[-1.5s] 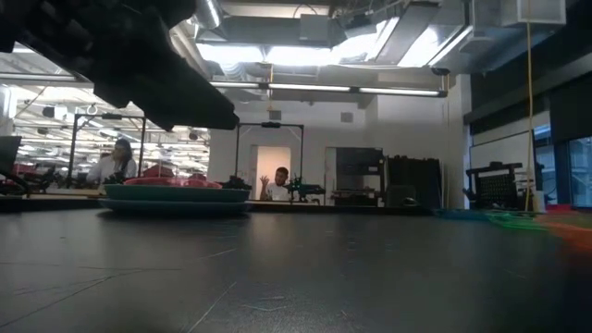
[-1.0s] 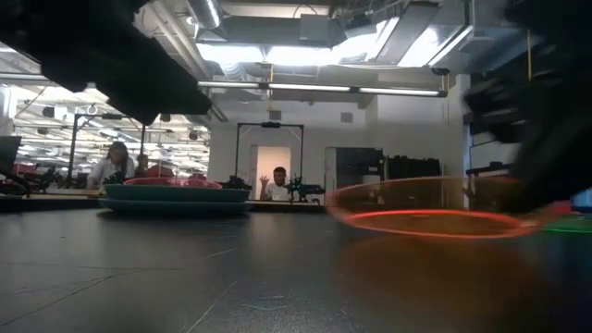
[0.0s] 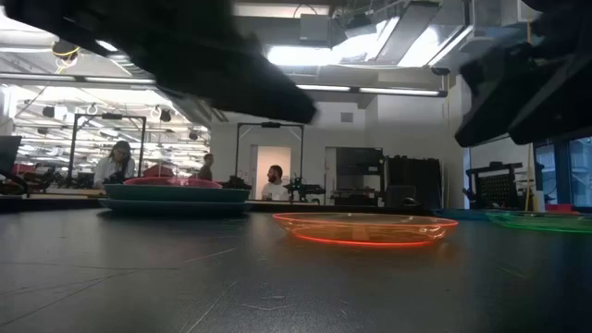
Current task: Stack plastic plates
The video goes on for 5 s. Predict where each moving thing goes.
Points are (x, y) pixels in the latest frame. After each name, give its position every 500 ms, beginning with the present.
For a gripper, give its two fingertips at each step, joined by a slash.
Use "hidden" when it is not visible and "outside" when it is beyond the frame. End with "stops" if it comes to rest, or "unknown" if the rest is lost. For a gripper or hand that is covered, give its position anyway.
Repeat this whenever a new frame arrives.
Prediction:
translucent orange plate: (365, 228) (365, 228) (365, 228) (359, 225) (347, 203) (287, 154) (205, 133) hidden hidden hidden hidden
translucent green plate: (549, 221) (549, 221) (549, 221) (549, 221) (549, 221) (549, 221) (549, 221) (549, 221) (549, 221) (549, 221) (534, 218)
left gripper: (311, 121)/(315, 111) (339, 165)/(345, 155) (367, 209)/(375, 199) (357, 255)/(369, 231) (343, 202)/(351, 187) (283, 137)/(289, 127) (213, 123)/(219, 115) (197, 137)/(202, 131) (205, 139)/(208, 135) (240, 99)/(244, 93) (242, 121)/(247, 114)
right gripper: (514, 142)/(460, 142) (524, 129)/(495, 125) (535, 117)/(530, 108) (527, 115)/(524, 106) (522, 110)/(517, 103) (522, 113)/(516, 106) (517, 129)/(511, 121) (500, 154)/(489, 148) (494, 177)/(479, 171) (529, 193)/(520, 183) (517, 227)/(514, 218)

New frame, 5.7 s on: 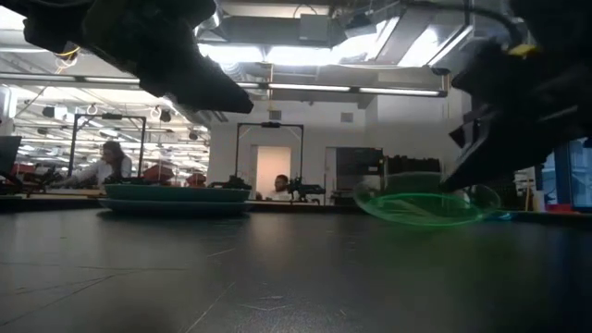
translucent green plate: (426, 200) (413, 215) (400, 226) (386, 223) (372, 220) (319, 193) (256, 101) (187, 175) (176, 184) hidden hidden
left gripper: (249, 113)/(253, 105) (306, 155)/(312, 146) (352, 193)/(360, 182) (356, 209)/(364, 200) (360, 226)/(368, 218) (304, 181)/(312, 173) (246, 76)/(252, 68) (195, 170)/(200, 166) (191, 182)/(196, 179) (250, 115)/(254, 109) (254, 81)/(256, 68)
right gripper: (449, 191)/(440, 187) (458, 183)/(445, 164) (467, 175)/(451, 145) (473, 164)/(462, 144) (479, 153)/(474, 143) (481, 150)/(475, 141) (461, 142)/(454, 133) (436, 152)/(431, 144) (411, 179)/(405, 170) (409, 152)/(404, 145) (426, 187)/(419, 182)

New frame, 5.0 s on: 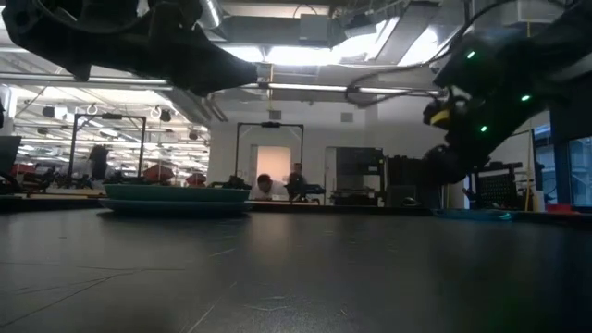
translucent blue plate: (473, 215) (473, 215) (465, 214) (437, 213) (399, 213) (392, 217) (393, 222) (359, 219) (273, 128) (187, 161) hidden
left gripper: (254, 81)/(256, 68) (254, 85)/(256, 72) (254, 87)/(256, 74) (257, 85)/(259, 72) (263, 82)/(264, 67) (306, 144)/(309, 126) (359, 221)/(365, 201) (356, 228)/(363, 220) (274, 117)/(279, 112) (193, 151)/(198, 147) (204, 130)/(208, 125)
right gripper: (426, 187)/(419, 182) (450, 211)/(444, 201) (453, 220)/(449, 210) (436, 218)/(432, 209) (414, 217)/(410, 208) (431, 194)/(416, 190) (457, 165)/(429, 166) (436, 161)/(427, 153) (447, 153)/(440, 144) (428, 168)/(417, 161) (408, 151)/(401, 144)

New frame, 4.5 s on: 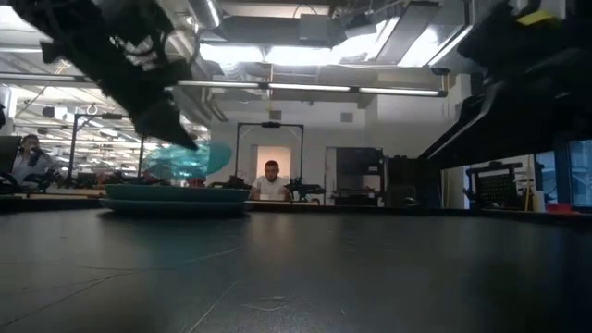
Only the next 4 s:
left gripper: (193, 151)/(198, 147) (204, 130)/(208, 125) (215, 108)/(218, 103) (193, 103)/(197, 97) (172, 97)/(175, 91) (155, 92)/(158, 86) stops
right gripper: (428, 168)/(417, 161) (408, 151)/(401, 144) (388, 133)/(385, 128) (414, 123)/(410, 117) (439, 113)/(434, 106) (459, 105)/(455, 98) stops

